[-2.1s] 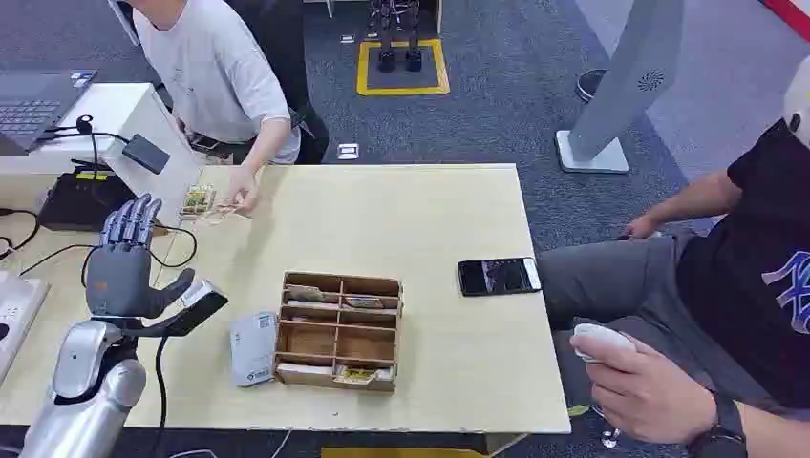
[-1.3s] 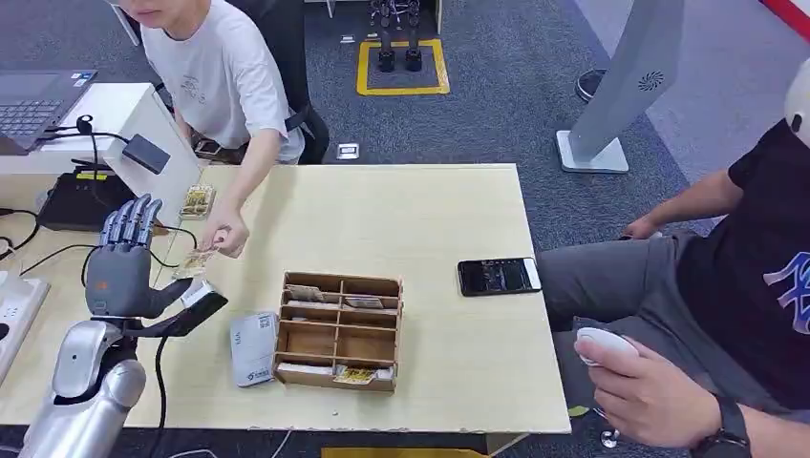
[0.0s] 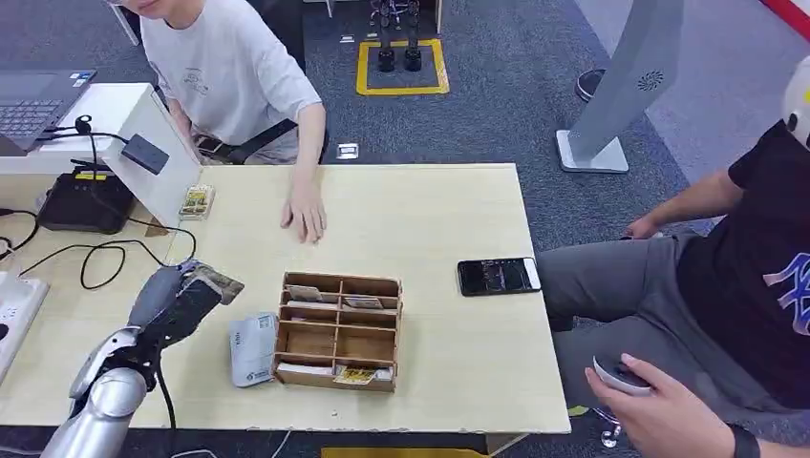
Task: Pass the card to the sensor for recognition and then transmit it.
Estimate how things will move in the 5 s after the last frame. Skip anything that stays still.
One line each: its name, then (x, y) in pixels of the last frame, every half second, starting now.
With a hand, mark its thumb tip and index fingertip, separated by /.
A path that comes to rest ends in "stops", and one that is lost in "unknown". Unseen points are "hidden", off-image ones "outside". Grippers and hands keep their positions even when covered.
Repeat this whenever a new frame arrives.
yellow printed card: (216, 283) (220, 316) (225, 321) (230, 320) (234, 320) (237, 322) (231, 303) (187, 243) (178, 223) (169, 204) (193, 192)
left robot hand: (206, 278)/(196, 264) (209, 310)/(203, 297) (215, 316)/(209, 303) (221, 315)/(215, 302) (227, 317)/(220, 302) (233, 321)/(223, 305) (222, 302)/(217, 290) (181, 243)/(161, 235) (177, 225)/(156, 211) (172, 207)/(152, 186) (222, 258)/(182, 191)
right hand of person in white: (283, 225)/(301, 240) (309, 219)/(327, 233) (314, 218)/(331, 231) (315, 218)/(331, 231) (315, 217)/(330, 230) (315, 216)/(329, 229) (316, 212)/(329, 225) (303, 201)/(312, 214) (256, 197)/(262, 208) (209, 194)/(212, 202) (211, 189)/(214, 195)
left hand of person in white: (202, 154)/(196, 161) (206, 155)/(201, 163) (206, 154)/(201, 162) (205, 153)/(198, 160) (208, 152)/(199, 159) (221, 152)/(214, 161) (233, 143)/(224, 149) (226, 149)/(220, 156) (215, 150)/(210, 158) (205, 150)/(201, 159) (215, 152)/(207, 158)
right hand of person in black, with watch: (623, 357)/(586, 369) (603, 349)/(570, 363) (589, 355)/(560, 370) (577, 364)/(550, 381) (566, 371)/(542, 390) (571, 366)/(544, 383) (600, 335)/(559, 346) (584, 310)/(549, 330) (584, 299)/(548, 317) (585, 287)/(547, 304) (704, 255)/(667, 261)

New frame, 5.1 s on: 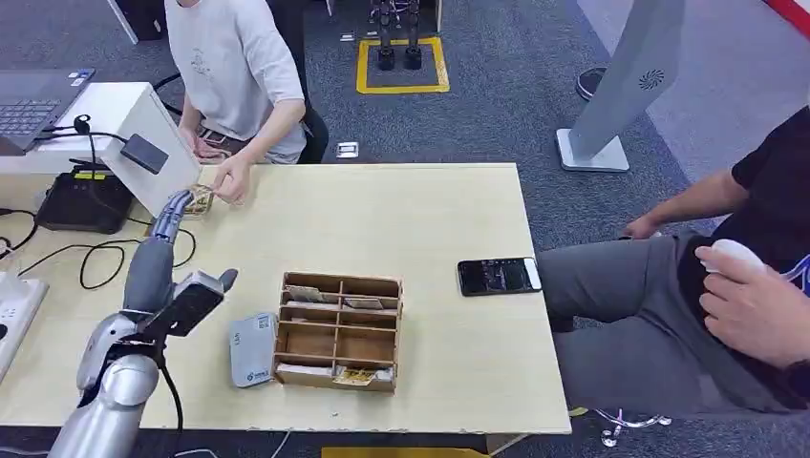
left robot hand: (234, 272)/(190, 194) (287, 334)/(291, 252) (319, 396)/(342, 316) (316, 404)/(340, 335) (328, 410)/(353, 342) (335, 419)/(362, 350) (338, 412)/(361, 343) (342, 411)/(364, 341) (349, 407)/(367, 339) (348, 398)/(360, 344) (347, 389)/(353, 350)
left hand of person in white: (218, 152)/(209, 158) (210, 148)/(205, 156) (214, 147)/(208, 153) (215, 148)/(209, 153) (208, 138)/(206, 148) (198, 132)/(191, 143) (202, 138)/(200, 148) (203, 151)/(199, 160) stops
right hand of person in black, with watch: (734, 248)/(697, 251) (781, 243)/(745, 247) (787, 258)/(752, 262) (743, 269)/(709, 272) (738, 271)/(704, 272) (719, 273)/(685, 273) (704, 275)/(671, 276) (700, 272)/(667, 271) (690, 275)/(657, 274) (685, 279)/(651, 279) (680, 282)/(645, 283)

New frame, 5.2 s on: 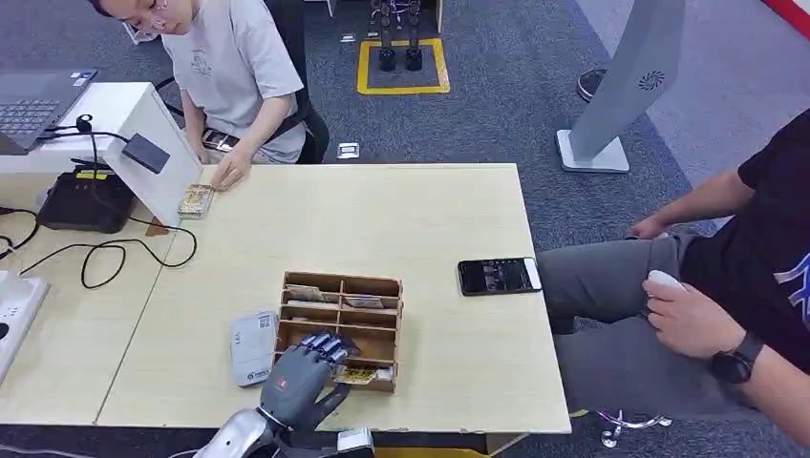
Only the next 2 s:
yellow printed card: (354, 375) (345, 360) (336, 345) (278, 270) (235, 216)
left robot hand: (347, 386)/(351, 352) (334, 365)/(334, 338) (321, 344)/(317, 324) (263, 270)/(255, 251) (220, 218)/(210, 197)
right hand of person in white: (211, 183)/(216, 190) (212, 185)/(216, 192) (213, 187)/(215, 194) (220, 176)/(232, 192) (225, 168)/(246, 190)
right hand of person in black, with watch: (678, 283)/(643, 285) outside outside outside (589, 239)/(548, 248)

